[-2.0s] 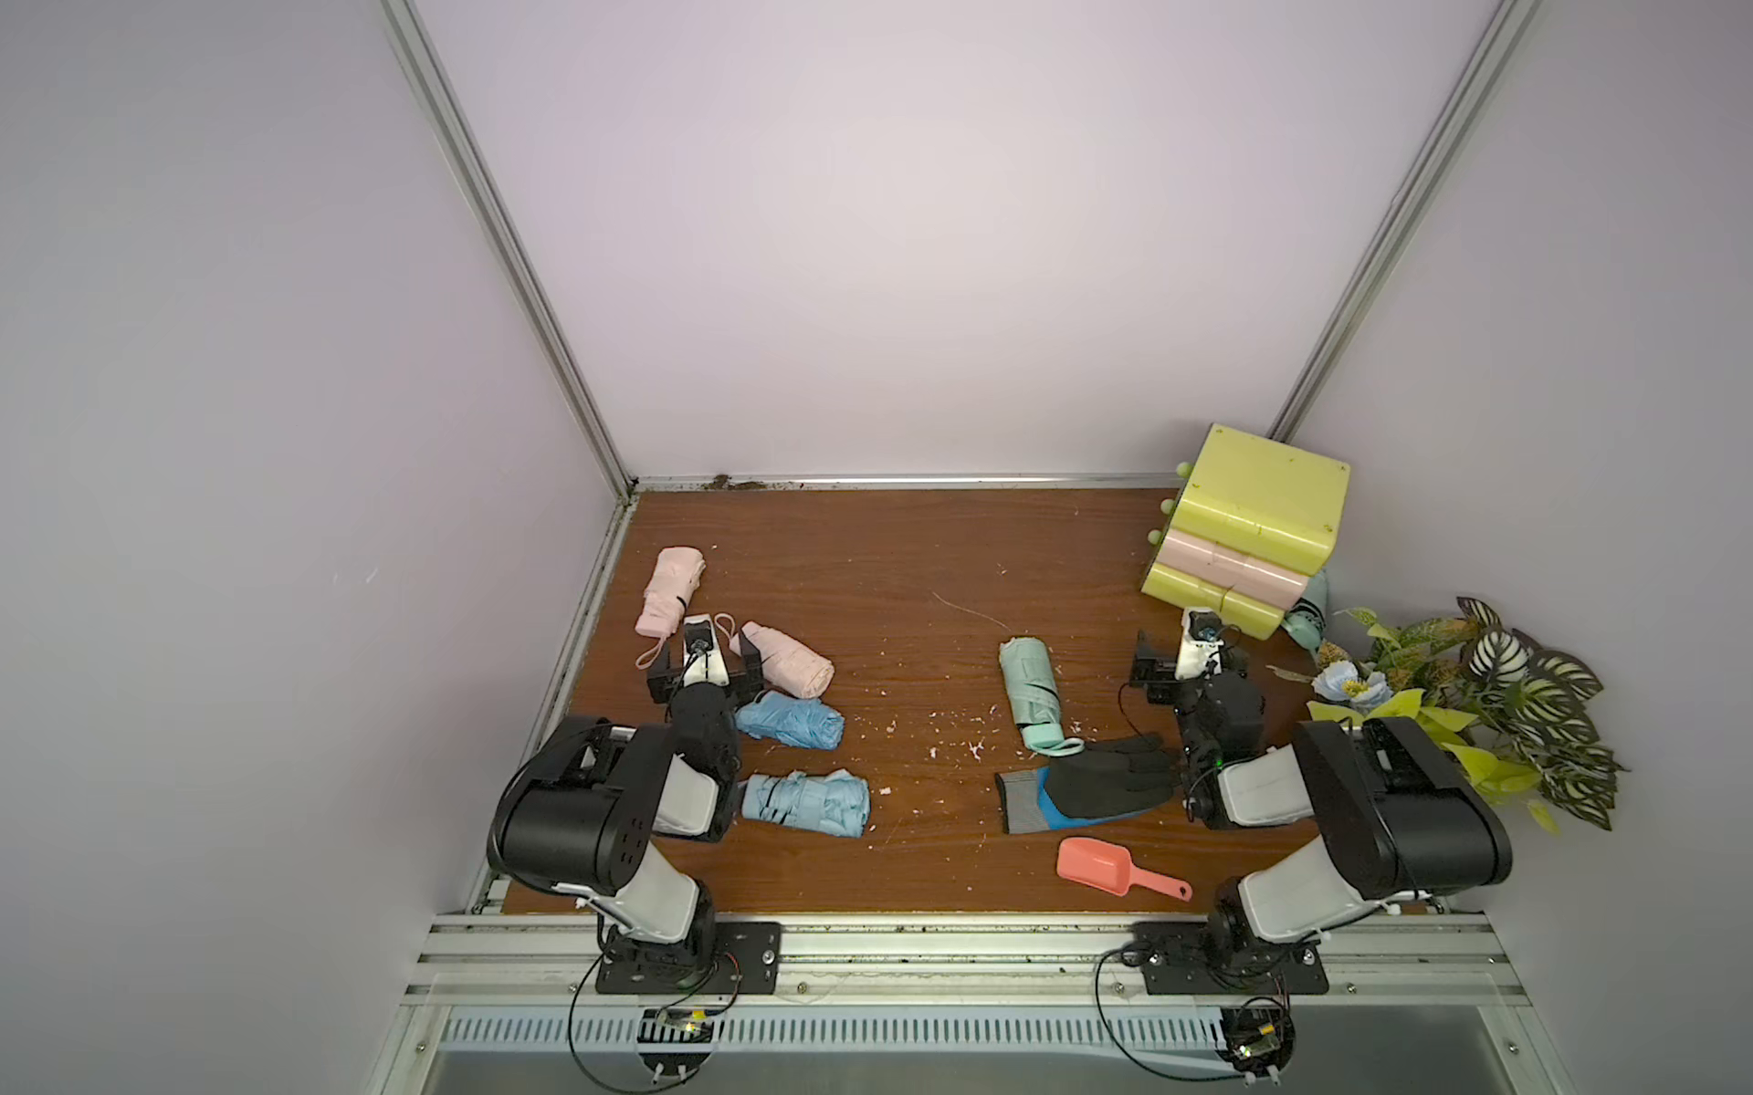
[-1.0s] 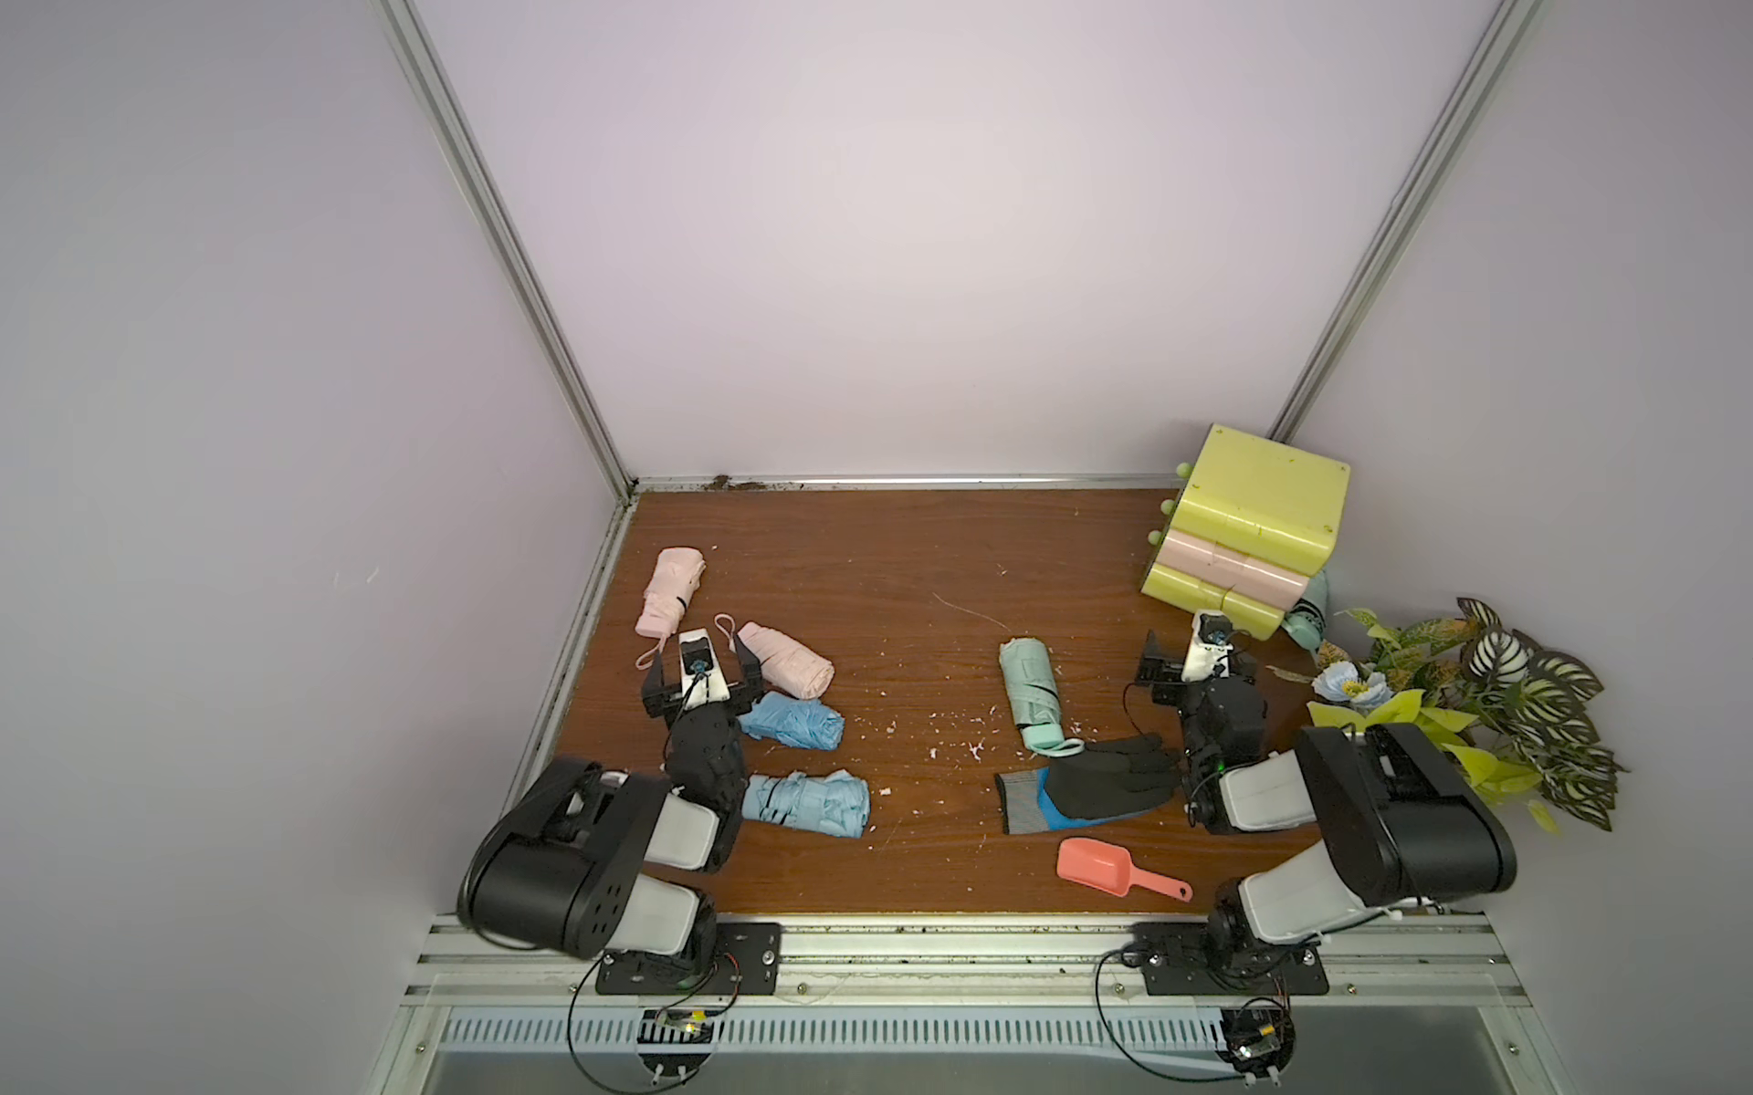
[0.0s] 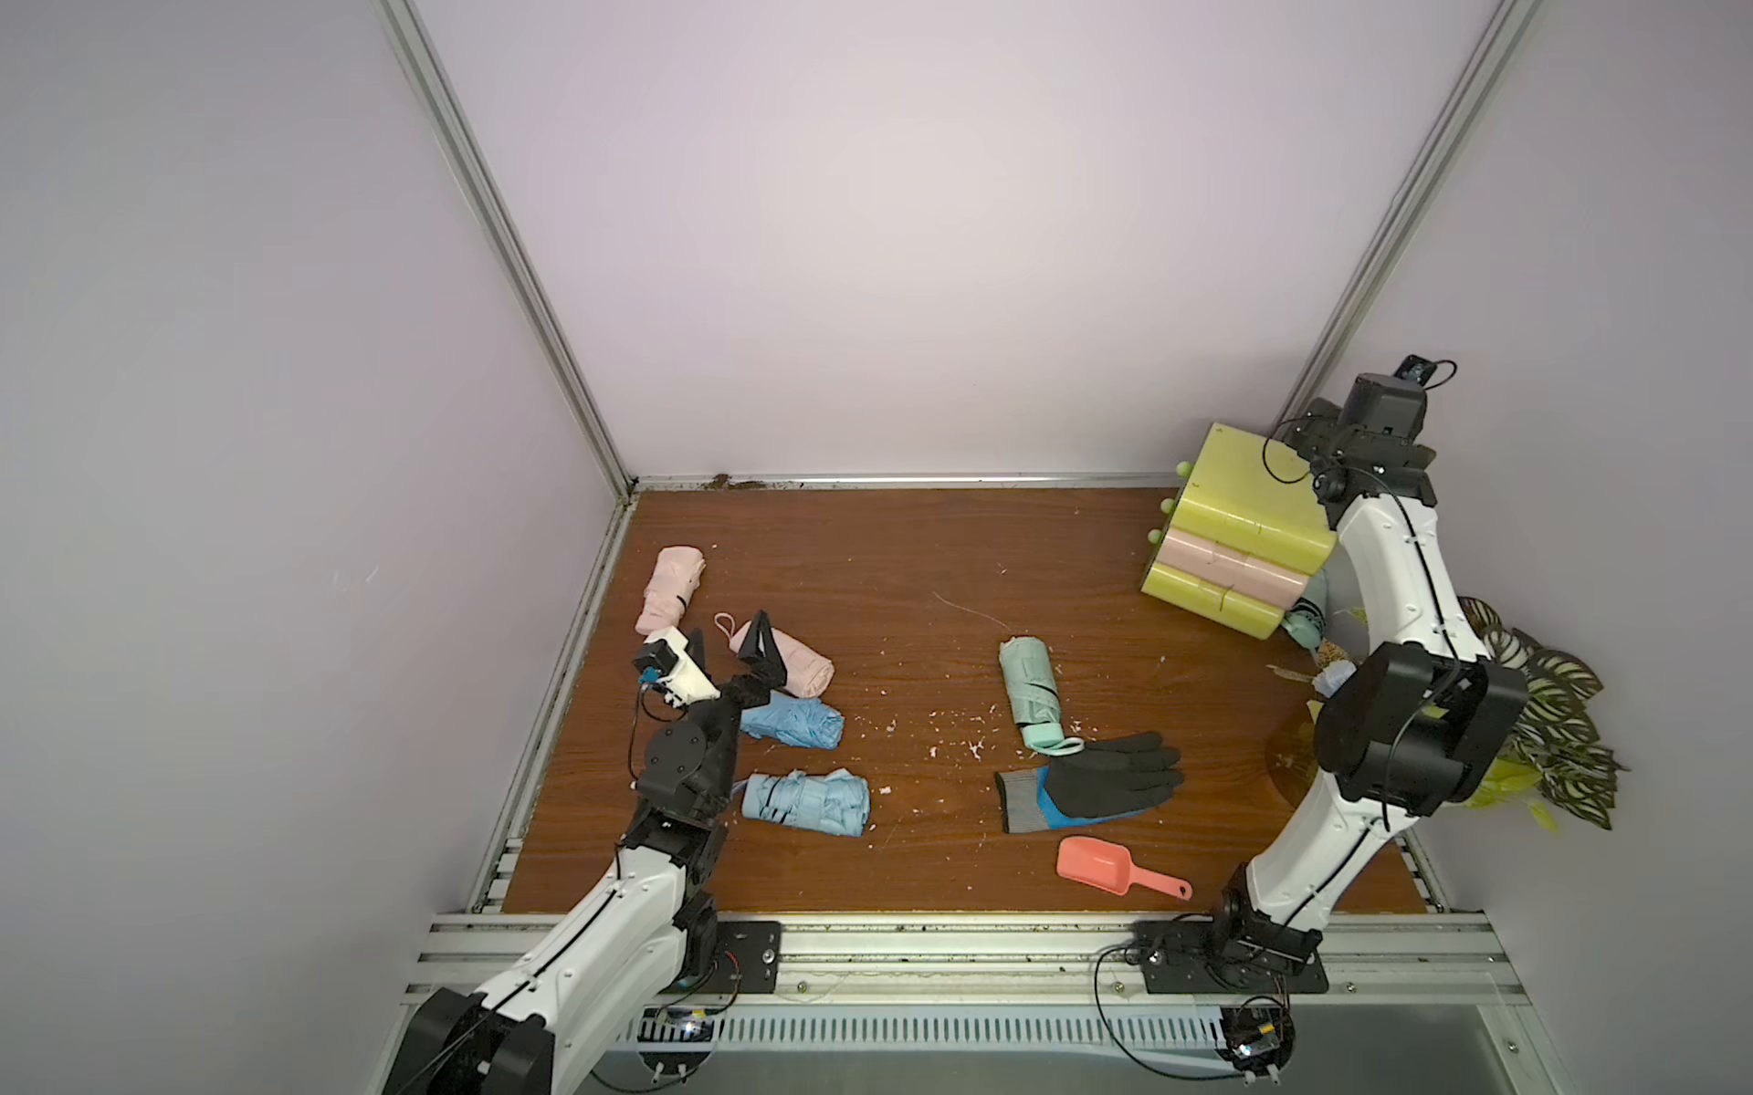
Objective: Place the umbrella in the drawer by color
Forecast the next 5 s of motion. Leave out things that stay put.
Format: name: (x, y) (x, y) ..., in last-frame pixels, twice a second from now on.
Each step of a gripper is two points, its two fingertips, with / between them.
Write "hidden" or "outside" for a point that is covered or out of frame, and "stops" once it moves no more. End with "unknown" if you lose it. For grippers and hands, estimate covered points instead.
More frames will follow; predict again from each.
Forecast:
yellow-green drawer cabinet: (1246, 528) (1172, 530) (1098, 532) (1033, 535) (1009, 540) (1000, 542) (1000, 542) (1000, 542) (970, 542) (907, 537) (907, 537)
green drawer with knob: (1257, 509) (1178, 513) (1099, 517) (1031, 521) (1007, 524) (997, 526) (997, 526) (997, 526) (967, 526) (904, 520) (904, 520)
robot's left gripper: (705, 629)/(763, 614) (738, 619)/(795, 611) (755, 615)/(810, 610) (763, 604)/(817, 600) (775, 526)/(829, 514) (864, 465)/(914, 460) (930, 444)/(978, 451) (928, 477)/(971, 479) (907, 496)/(957, 496) (889, 517)/(947, 518) (822, 460)/(875, 451)
robot's right gripper: (1333, 415)/(1405, 448) (1308, 454)/(1367, 488) (1177, 439)/(1227, 448) (1014, 466)/(1053, 452) (983, 457)/(1031, 437) (1061, 416)/(1129, 421) (1086, 508)/(1136, 531) (1048, 515)/(1084, 542) (998, 516)/(1038, 534) (934, 521)/(976, 525) (943, 519)/(987, 523)

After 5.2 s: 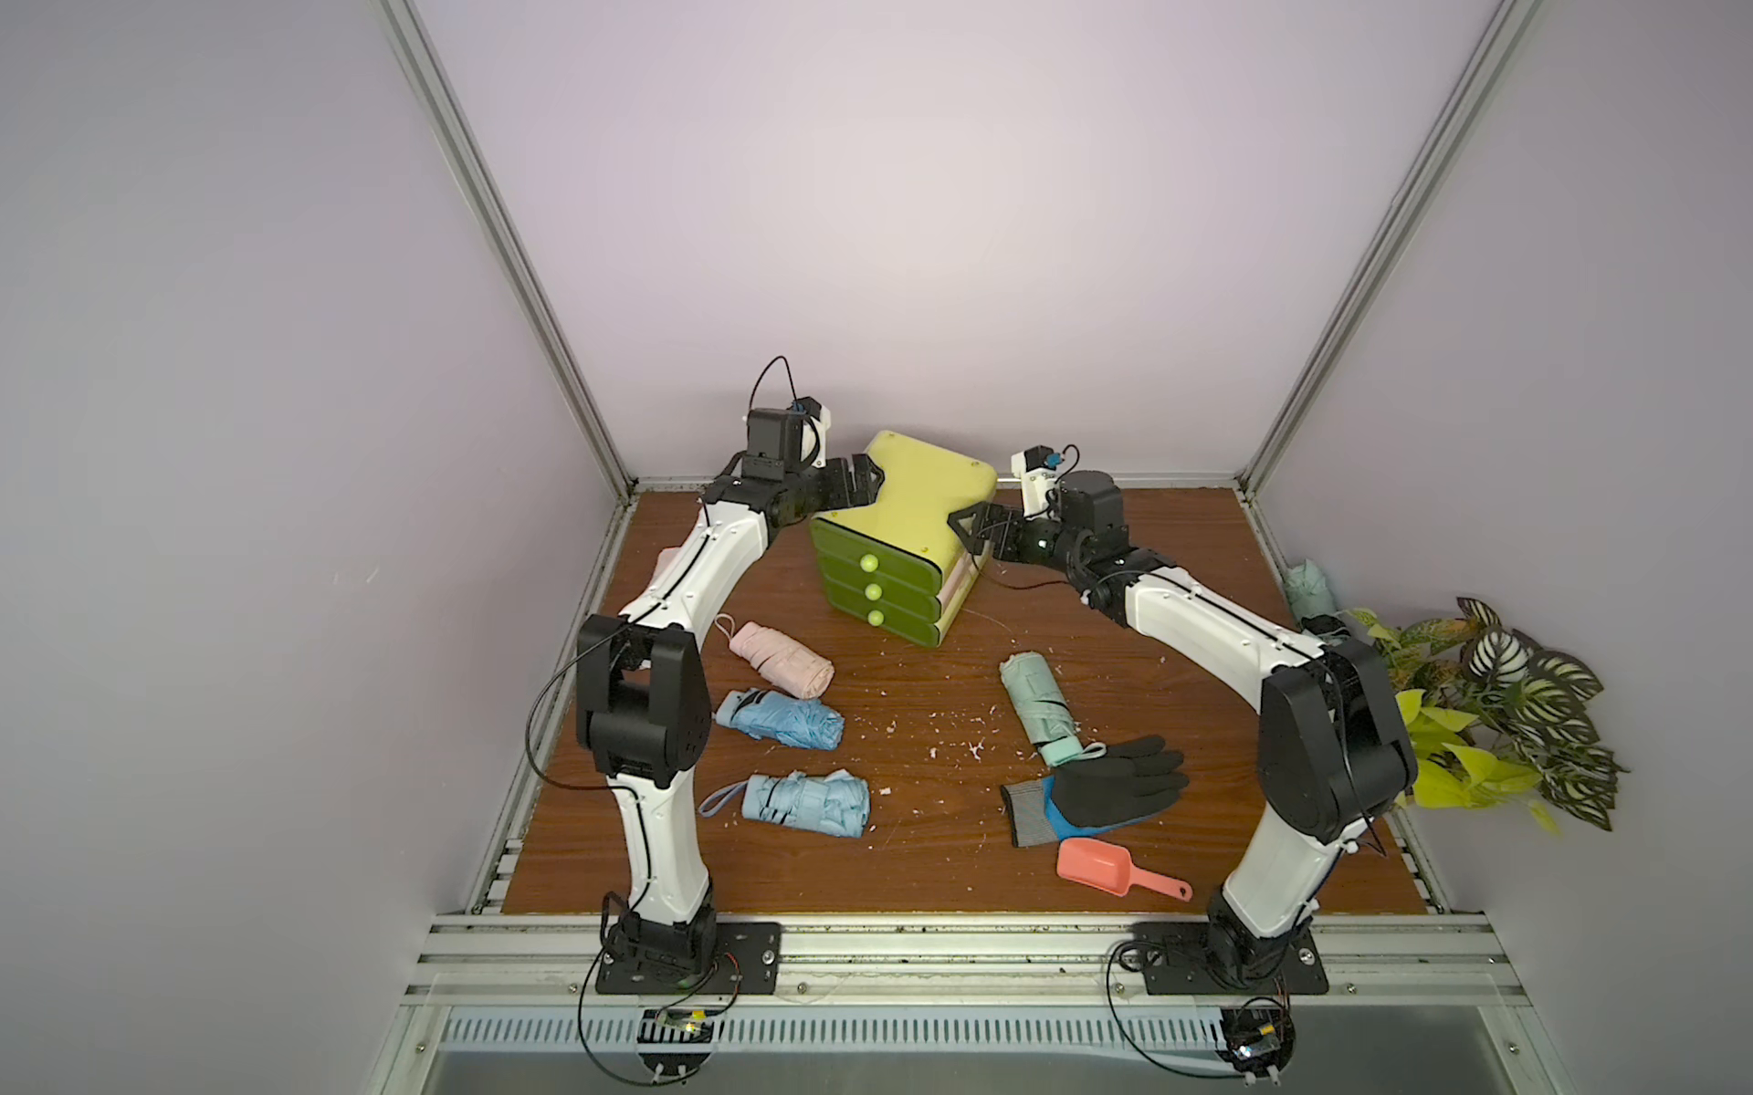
yellow-green drawer cabinet: (907, 537) (950, 556) stops
green drawer with knob: (904, 520) (950, 537) (950, 537) (950, 537) (950, 540) (950, 543) (953, 555) (959, 580) (959, 621) (939, 619) (939, 619)
robot's left gripper: (826, 484)/(878, 474) (876, 541)/(932, 538) (864, 540)/(922, 537) (853, 535)/(909, 530) (861, 539)/(916, 533) (862, 539)/(916, 533) (864, 539)/(918, 533) (864, 538)/(918, 530) (867, 523)/(921, 515) (866, 511)/(920, 503) (838, 486)/(898, 478)
robot's right gripper: (953, 514)/(996, 520) (966, 498)/(1010, 503) (978, 492)/(1027, 493) (1037, 567)/(1086, 564) (964, 595)/(1008, 591) (951, 583)/(983, 581) (959, 584)/(970, 584) (972, 640)/(984, 638) (964, 674)/(976, 672) (933, 688)/(961, 681) (1020, 656)/(1068, 648)

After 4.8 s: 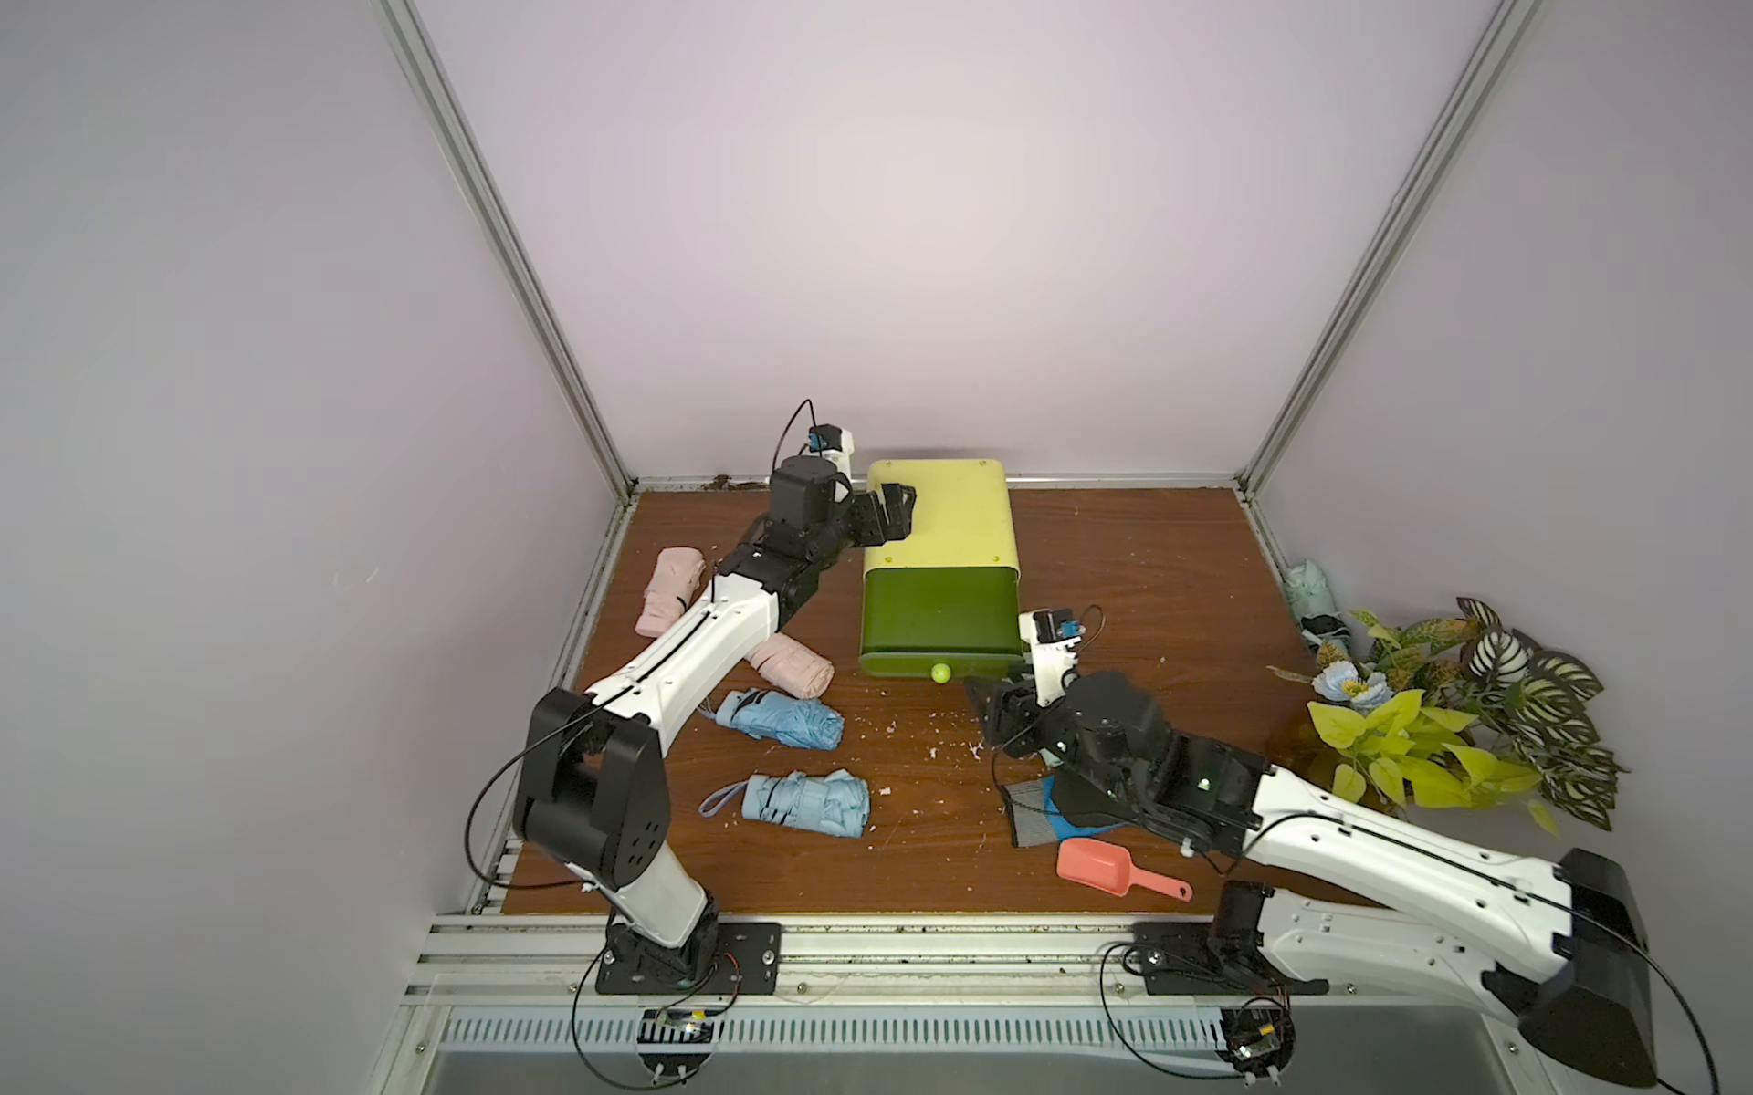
mint green folded umbrella: (1041, 706) (1041, 706) (1039, 702) (1053, 676) (1125, 592) (1078, 582) (1016, 632) (1028, 610) (939, 550) (926, 580) (961, 610)
robot's left gripper: (854, 498)/(911, 490) (839, 520)/(898, 515) (834, 527)/(892, 523) (839, 536)/(896, 533) (857, 529)/(913, 529) (908, 526)/(966, 541) (952, 567)/(1001, 603) (997, 596)/(999, 599) (912, 551)/(922, 555) (902, 579)/(912, 582) (926, 596)/(958, 604)
robot's right gripper: (967, 677)/(1008, 665) (1058, 675)/(1105, 675) (1033, 702)/(1066, 701) (1052, 693)/(1053, 692) (1170, 569)/(1173, 569) (1090, 591)/(1091, 589) (1036, 622)/(1037, 620) (1052, 602)/(1054, 600) (1056, 603)/(1096, 558) (1049, 602)/(1093, 564) (1069, 578)/(1128, 551)

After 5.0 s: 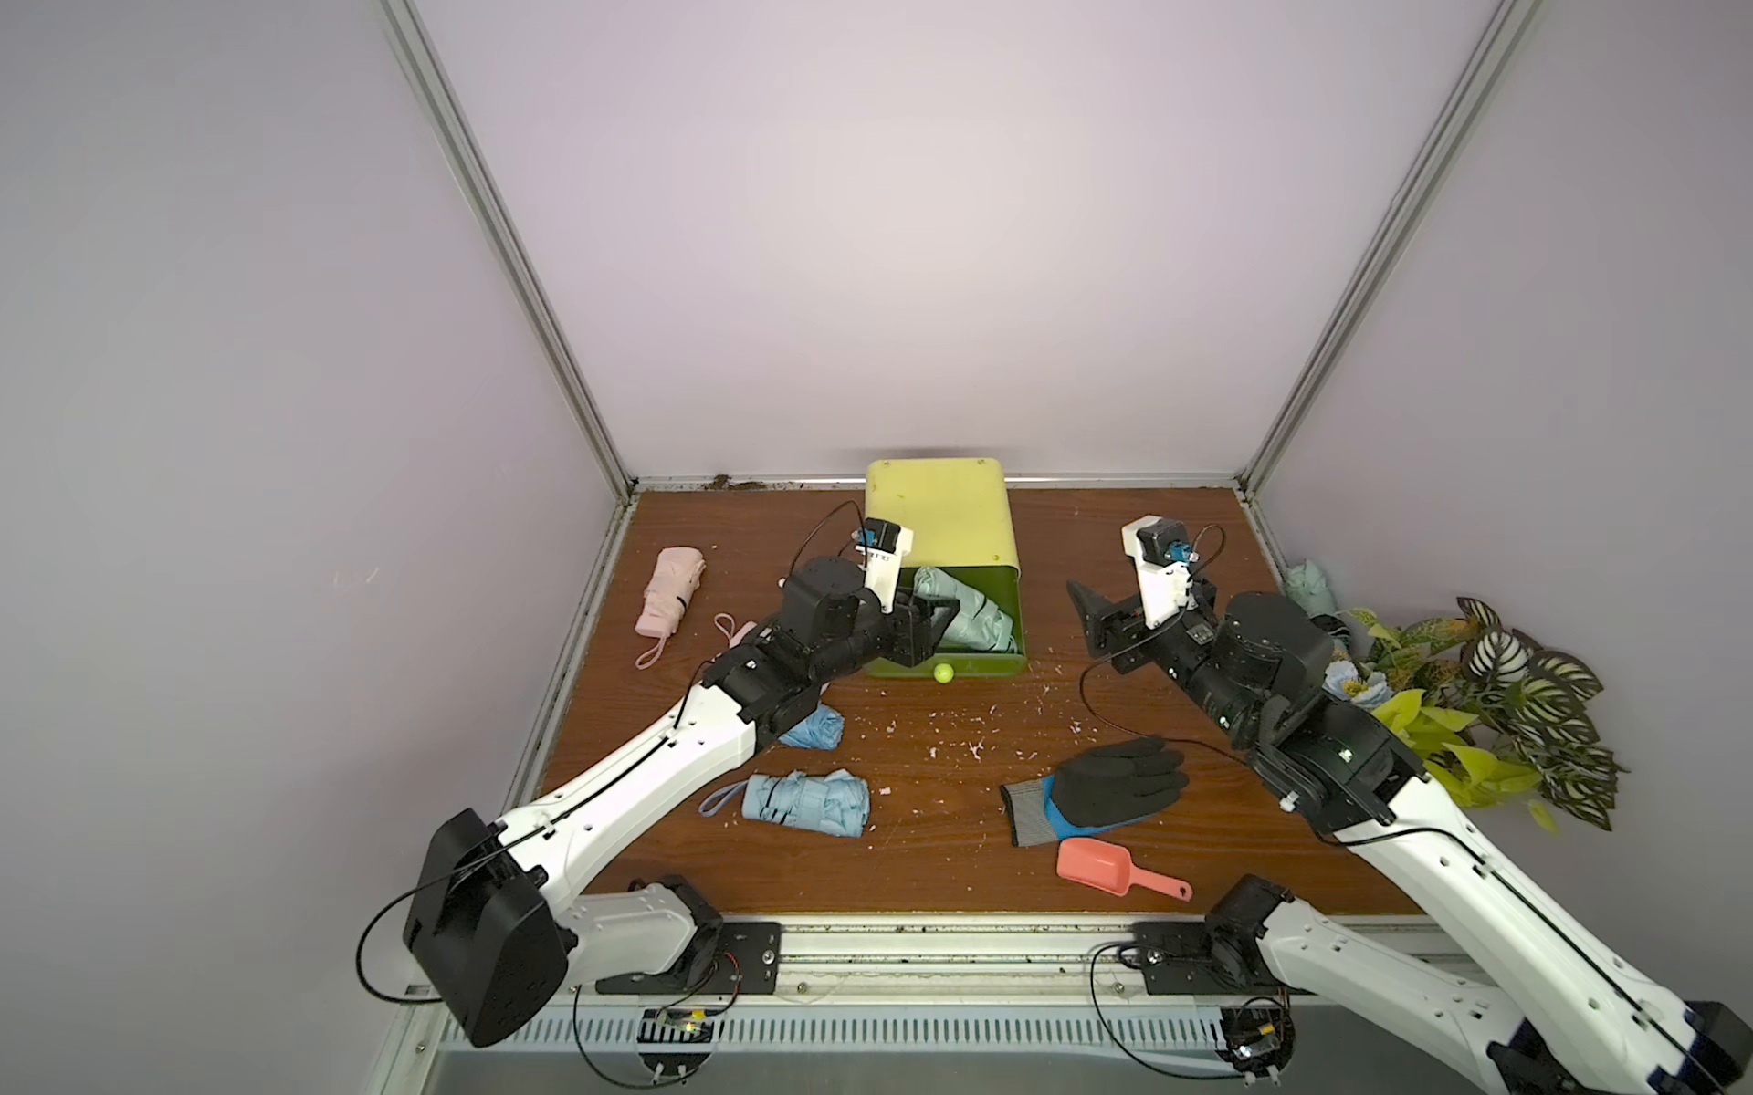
mint umbrella with black band: (1315, 605) (1315, 605) (1315, 605) hidden hidden hidden hidden (1299, 568) (1138, 555) (1047, 574) (1003, 613)
robot's left gripper: (926, 596)/(958, 604) (903, 575)/(963, 587) (847, 588)/(909, 608) (804, 678)/(865, 707) (792, 674)/(854, 700) (792, 674)/(854, 699) (788, 673)/(851, 697) (786, 672)/(848, 698) (791, 671)/(852, 699) (817, 610)/(879, 632) (904, 587)/(952, 593)
robot's right gripper: (1069, 578)/(1128, 551) (1072, 556)/(1135, 535) (1131, 537)/(1199, 517) (1269, 528)/(1322, 513) (1287, 574)/(1334, 552) (1310, 596)/(1355, 581) (1319, 593)/(1320, 593) (1335, 516)/(1336, 515) (1165, 470)/(1165, 470) (1065, 598)/(1066, 597) (1014, 635)/(1014, 634)

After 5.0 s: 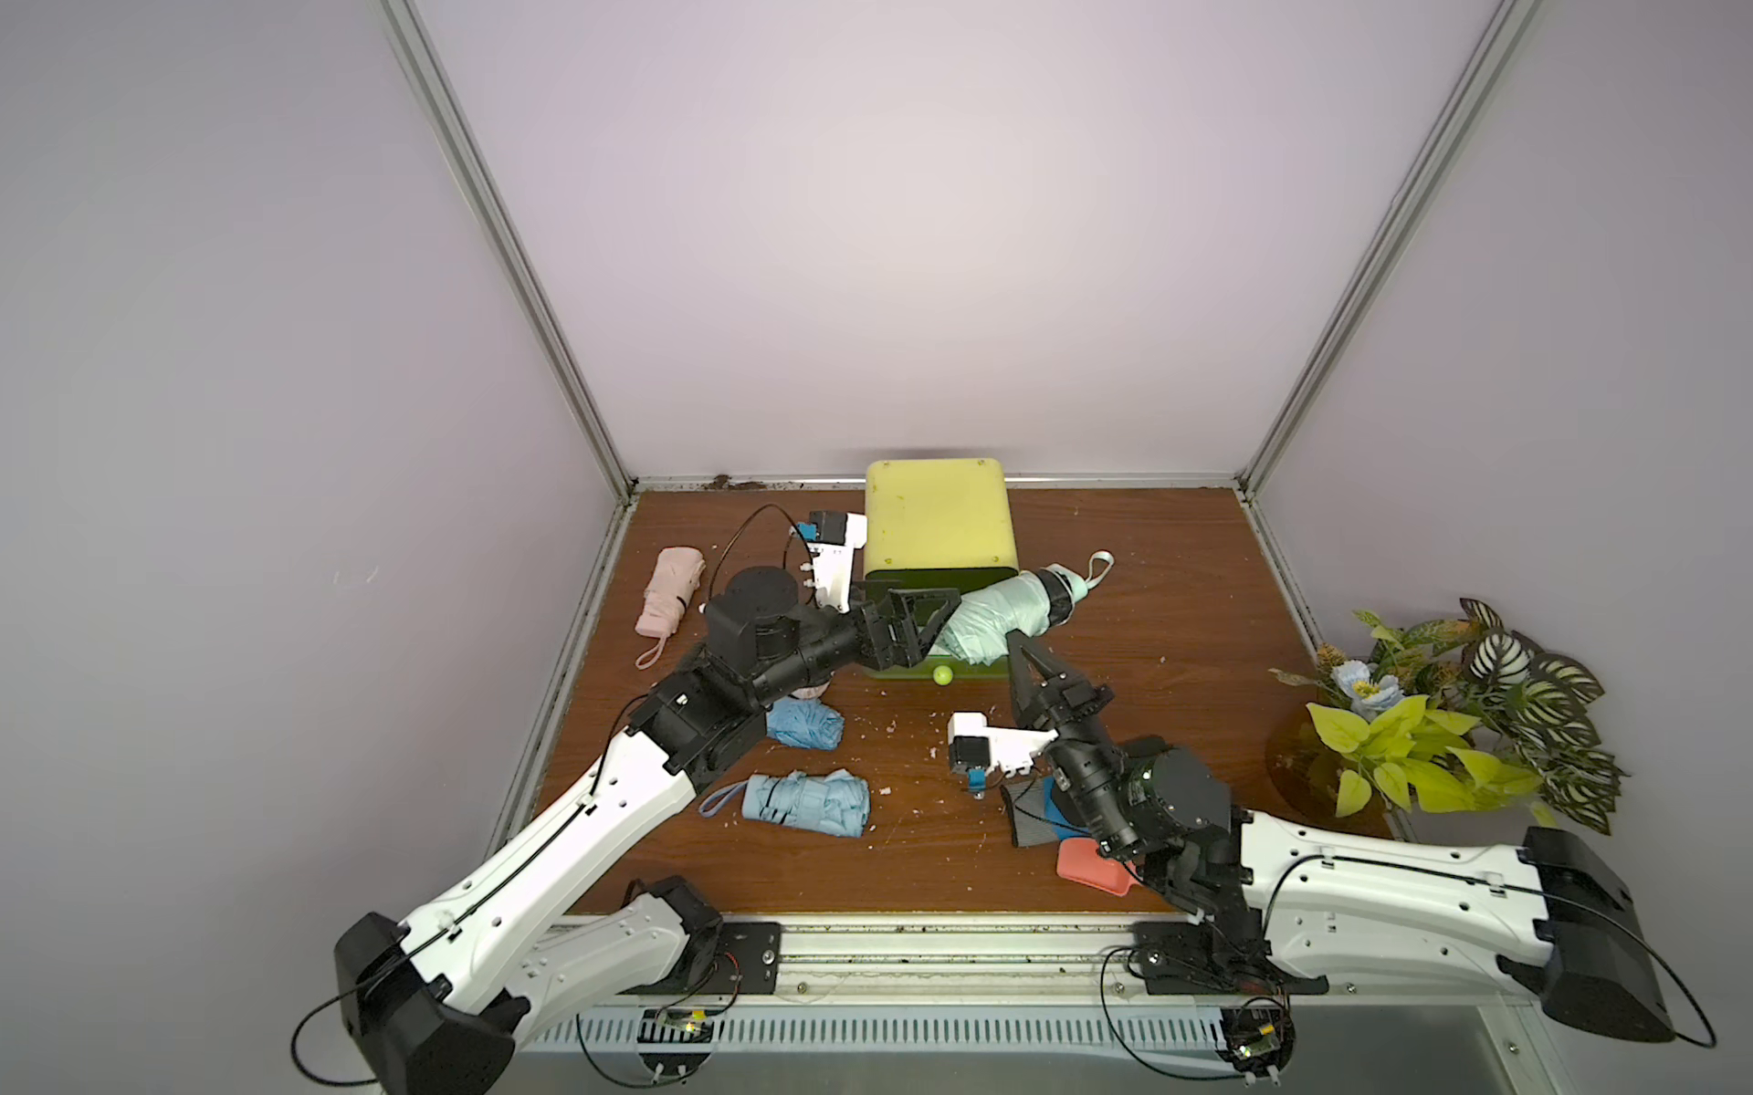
mint umbrella with black band: (1003, 613) (977, 598) (972, 586) (956, 567) (934, 569) (943, 590) stops
robot's left gripper: (904, 587)/(952, 593) (909, 567)/(953, 566) (940, 570)/(957, 569) (930, 544)/(943, 544) (920, 542)/(935, 547) (929, 563)/(943, 569) (951, 577)/(967, 580) (911, 545)/(966, 553) (859, 555)/(915, 560) (860, 592)/(908, 596) (851, 594)/(899, 598)
robot's right gripper: (1015, 635)/(1015, 634) (992, 616)/(993, 616) (970, 609)/(971, 609) (971, 637)/(1007, 603) (1058, 634)/(1131, 596) (1025, 648)/(1094, 609) (1015, 648)/(1080, 613) (999, 658)/(1061, 622) (975, 656)/(1026, 624) (1016, 594)/(1036, 587) (1014, 604)/(1015, 604)

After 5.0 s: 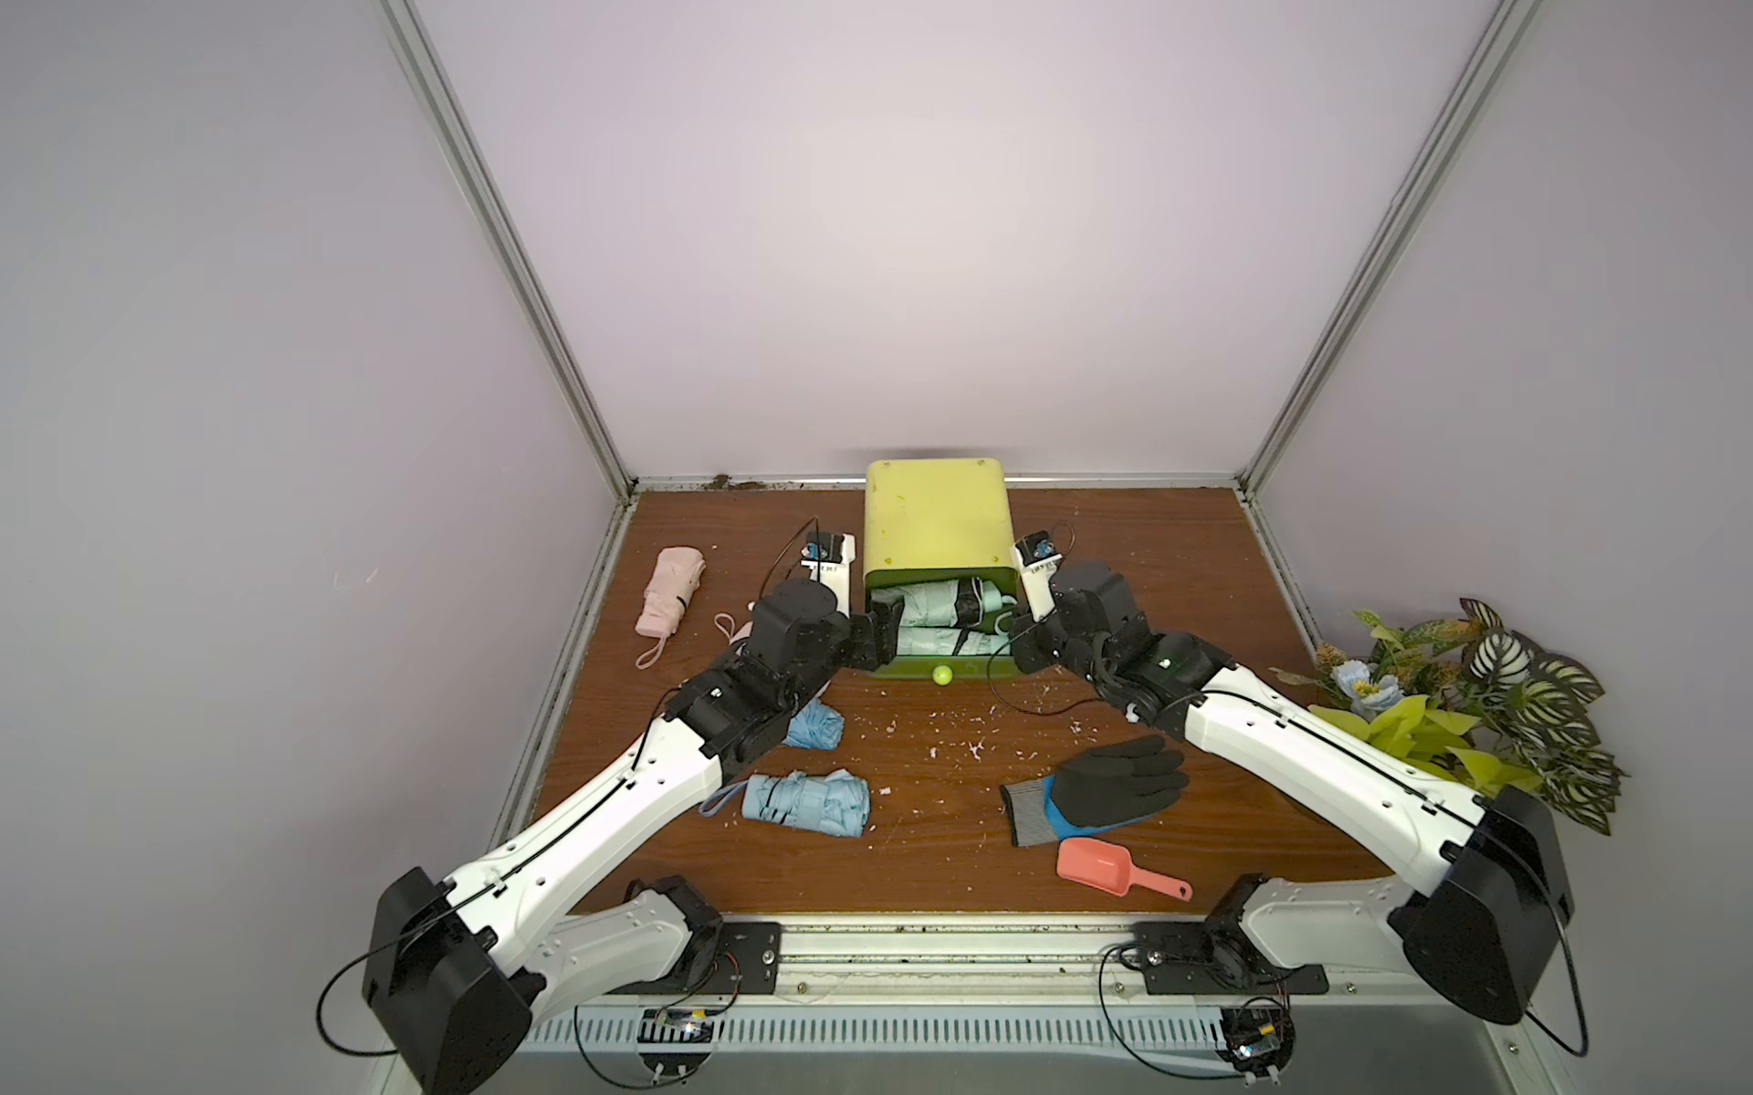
green drawer with knob: (939, 619) (939, 619) (939, 619) (939, 619) (939, 619) (939, 619) (939, 619) (936, 592) (943, 557) (948, 537) (948, 532)
mint green folded umbrella: (945, 641) (945, 641) (945, 641) (945, 641) (945, 641) (945, 641) (945, 641) (939, 612) (945, 578) (948, 564) hidden
robot's left gripper: (851, 594)/(899, 597) (853, 595)/(901, 598) (845, 586)/(900, 588) (822, 540)/(886, 533) (839, 499)/(893, 487) (853, 481)/(903, 467) (854, 480)/(904, 467) (863, 487)/(909, 473) (869, 506)/(915, 492) (878, 520)/(924, 507) (878, 536)/(926, 524)
robot's right gripper: (1013, 606)/(1015, 605) (1000, 599)/(1001, 598) (1007, 607)/(1009, 606) (986, 642)/(997, 636) (961, 700)/(983, 690) (943, 691)/(972, 682) (927, 673)/(957, 665) (916, 638)/(947, 629) (924, 605)/(955, 599) (929, 575)/(960, 570) (929, 566)/(960, 560)

